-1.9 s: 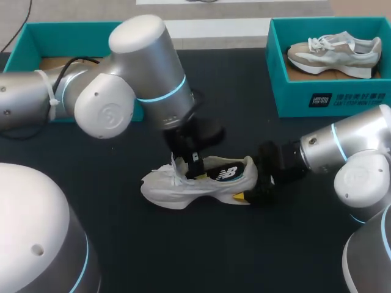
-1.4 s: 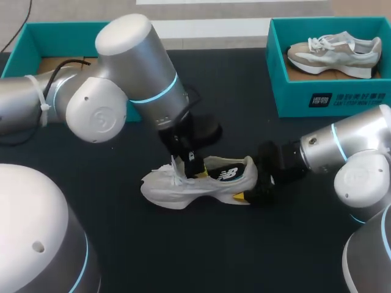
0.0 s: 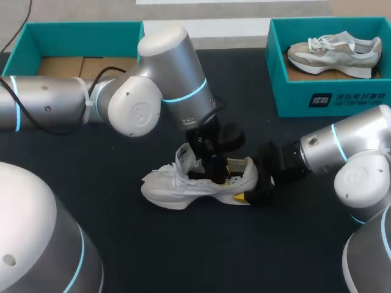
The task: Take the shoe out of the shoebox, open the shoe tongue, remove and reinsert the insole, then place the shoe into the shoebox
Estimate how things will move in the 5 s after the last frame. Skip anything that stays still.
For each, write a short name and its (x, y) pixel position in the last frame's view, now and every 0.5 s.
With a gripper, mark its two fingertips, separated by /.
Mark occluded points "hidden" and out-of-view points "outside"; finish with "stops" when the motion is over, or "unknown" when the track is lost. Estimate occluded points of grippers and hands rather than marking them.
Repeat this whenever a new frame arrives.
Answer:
blue and black insole: (200, 179) (200, 180) (200, 181) (200, 180) (200, 179) (198, 178) (195, 175) (194, 169) (201, 166) (209, 165) (217, 163)
robot's left gripper: (226, 180)/(225, 190) (226, 180)/(223, 197) (222, 179)/(221, 197) (218, 178)/(217, 194) (218, 186)/(218, 189) (213, 184)/(213, 186) (206, 176)/(207, 179) (206, 166)/(207, 168) (213, 161)/(213, 163) (223, 160)/(223, 163) (234, 159)/(234, 161)

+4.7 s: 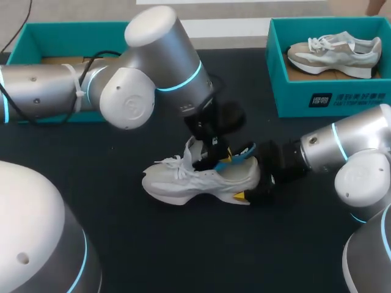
blue and black insole: (213, 164) (219, 163) (218, 167) stops
robot's left gripper: (228, 161)/(228, 163) (237, 159)/(237, 161) (237, 165)/(237, 167) (232, 163)/(232, 169) (228, 154)/(230, 183) (225, 152)/(230, 185) (220, 149)/(225, 183) (224, 149)/(231, 184) (225, 146)/(231, 181) (227, 146)/(236, 180) (225, 144)/(237, 175)

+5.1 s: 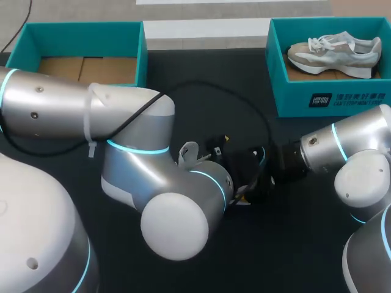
blue and black insole: (220, 167) (220, 167) (219, 167) (224, 161) (232, 152) (246, 133) (260, 108) (260, 89) (257, 82) (260, 66) (263, 57)
robot's left gripper: (225, 144)/(236, 175) (224, 148)/(233, 171) (230, 163)/(231, 166) (235, 157)/(236, 159) (243, 147)/(244, 149) (258, 123)/(260, 125) (269, 100)/(270, 102) (272, 76)/(273, 78) (269, 70)/(270, 72) (271, 54)/(272, 56) (272, 34)/(273, 35)

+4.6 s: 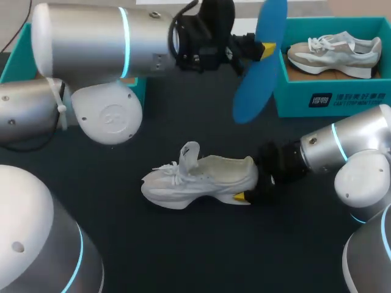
blue and black insole: (261, 62) (263, 56) (248, 57) (250, 61) (256, 74) (253, 90) (244, 98) (239, 103) (238, 102) (241, 102) (242, 102)
robot's left gripper: (271, 47)/(272, 49) (272, 35)/(273, 36) (259, 35)/(259, 35) (259, 37)/(259, 37) (268, 46)/(268, 45) (269, 62)/(269, 61) (250, 70)/(250, 70) (247, 75)/(247, 74) (248, 71)/(248, 70) (251, 71)/(251, 70) (253, 72)/(253, 71)

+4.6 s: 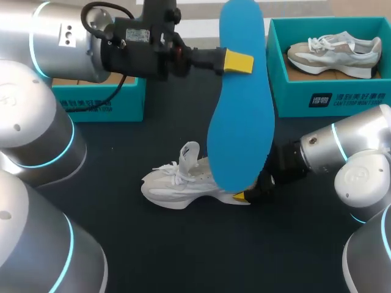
robot's right gripper: (234, 199)/(233, 176) (234, 199)/(233, 176) (234, 195)/(234, 169) (242, 196)/(244, 170) (251, 191)/(255, 164) (265, 180)/(269, 151) (278, 171)/(282, 142) (278, 170)/(282, 141) (279, 170)/(282, 141) (277, 171)/(279, 140) (264, 180)/(265, 149)

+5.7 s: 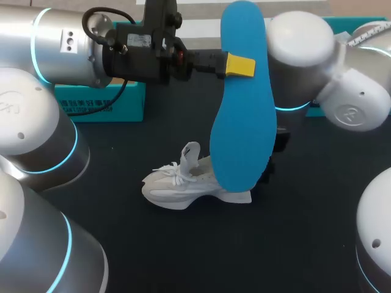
white sneaker: (200, 181) (200, 181) (200, 181) (200, 181) (200, 181) (200, 181) (200, 181) (200, 181) (200, 181) (202, 180) (213, 164)
robot's right gripper: (260, 182)/(260, 151) (259, 182)/(260, 152) (251, 186)/(253, 156) (247, 180)/(248, 152) (245, 179)/(247, 151) (231, 179)/(233, 150) (224, 179)/(225, 151) (218, 181)/(221, 155) (218, 172)/(219, 162) (223, 173)/(223, 172) (233, 162)/(234, 161)

